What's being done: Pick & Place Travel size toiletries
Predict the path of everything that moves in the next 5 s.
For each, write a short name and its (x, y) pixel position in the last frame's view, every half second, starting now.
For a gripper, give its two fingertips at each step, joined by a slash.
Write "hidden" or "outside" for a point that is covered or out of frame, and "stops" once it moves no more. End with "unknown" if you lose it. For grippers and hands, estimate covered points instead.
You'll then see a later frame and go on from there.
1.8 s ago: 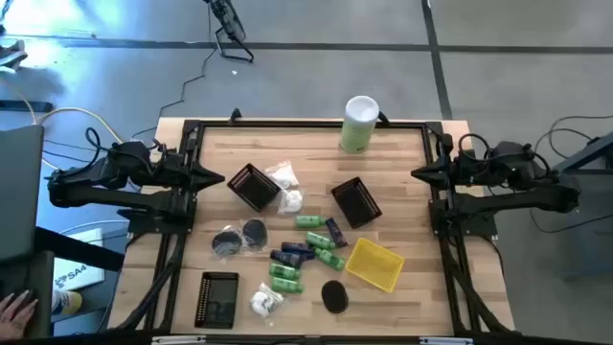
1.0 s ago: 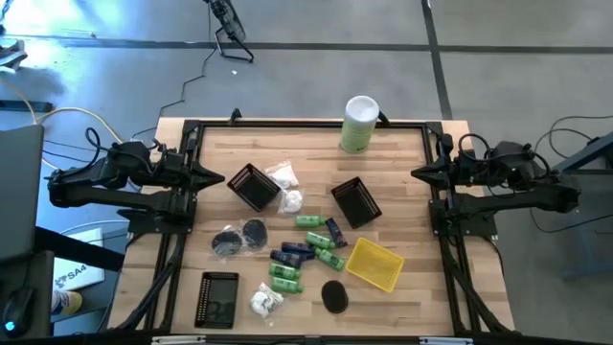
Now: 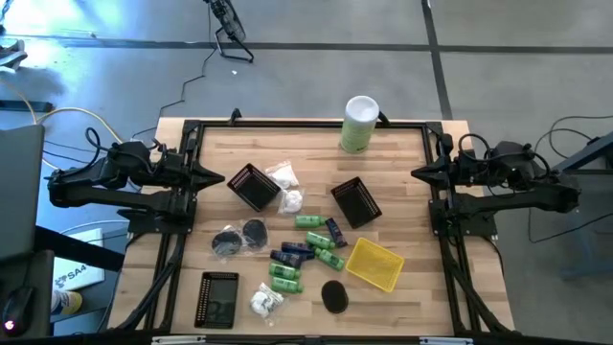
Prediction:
robot's left gripper: (227, 179)/(227, 179) (228, 179)/(227, 179) (227, 179)/(227, 179) (227, 179)/(227, 179) (227, 179)/(227, 179) (227, 179)/(227, 179) (228, 178)/(228, 178) (231, 182)/(231, 183) (243, 192)/(243, 192) (250, 202)/(250, 202) (251, 202)/(251, 202)
robot's right gripper: (409, 173)/(409, 173) (409, 173)/(409, 173) (409, 173)/(409, 173) (409, 173)/(409, 173) (409, 173)/(409, 173) (409, 173)/(409, 173) (409, 173)/(409, 173) (409, 175)/(409, 175) (397, 192)/(397, 192) (379, 202)/(379, 202) (381, 199)/(381, 199)

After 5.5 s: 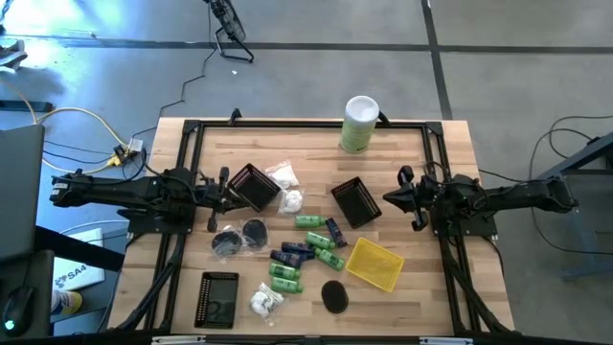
robot's right gripper: (383, 196)/(383, 196) (383, 196)/(383, 196) (383, 195)/(383, 195) (383, 196)/(383, 196) (383, 194)/(383, 194) (383, 194)/(383, 194) (382, 194)/(382, 194) (382, 194)/(382, 194) (382, 190)/(382, 190) (371, 191)/(371, 191) (351, 192)/(351, 192)

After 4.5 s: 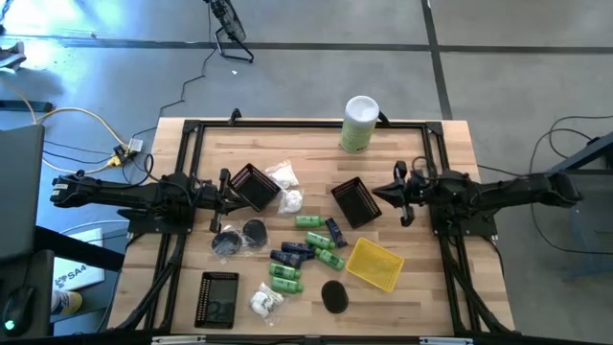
robot's right gripper: (371, 191)/(371, 191) (351, 192)/(351, 192) (331, 195)/(331, 195) (317, 198)/(317, 198) (312, 201)/(312, 201) (310, 200)/(310, 200) (311, 205)/(312, 197) (308, 208)/(310, 191) (307, 208)/(309, 191) (304, 219)/(305, 202) (306, 225)/(307, 210)

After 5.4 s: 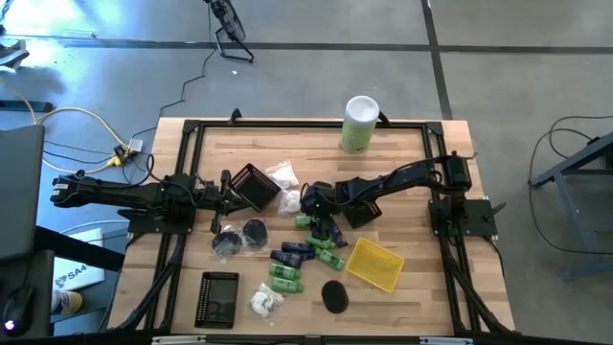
small green bottle: (309, 221) (309, 221) (309, 221) (310, 221) (310, 219) (308, 206) (322, 202) (335, 198) (349, 194) (352, 195) (353, 198)
robot's right gripper: (306, 226)/(307, 210) (306, 228)/(307, 213) (307, 228)/(308, 213) (307, 227)/(307, 217) (308, 226)/(308, 217) (306, 211)/(307, 201) (320, 195)/(323, 184) (344, 193)/(348, 183) (346, 198)/(351, 188) (348, 200)/(353, 192) (349, 202)/(355, 195)

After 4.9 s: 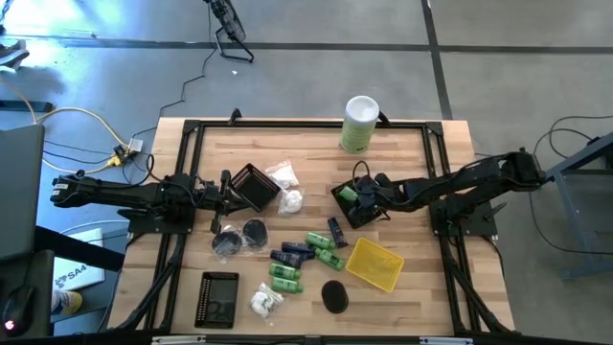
robot's right gripper: (348, 202)/(354, 195) (349, 203)/(355, 196) (349, 206)/(355, 198) (349, 206)/(356, 198) (341, 203)/(346, 196) (327, 199)/(329, 194) (321, 197)/(322, 192) (321, 197)/(322, 192) (321, 197)/(322, 192) (321, 197)/(322, 192) (318, 203)/(319, 197)

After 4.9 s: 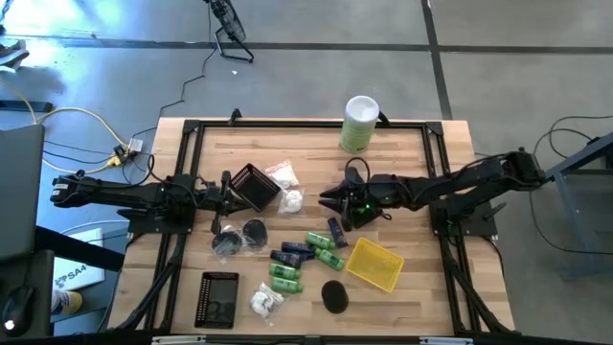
robot's right gripper: (318, 202)/(319, 196) (317, 206)/(318, 205) (319, 211)/(319, 211) (315, 227)/(315, 227) (316, 219)/(316, 219) (318, 212)/(318, 212) (329, 220)/(329, 220) (331, 218)/(331, 218) (330, 220)/(330, 220) (326, 224)/(332, 218) (318, 225)/(330, 214)

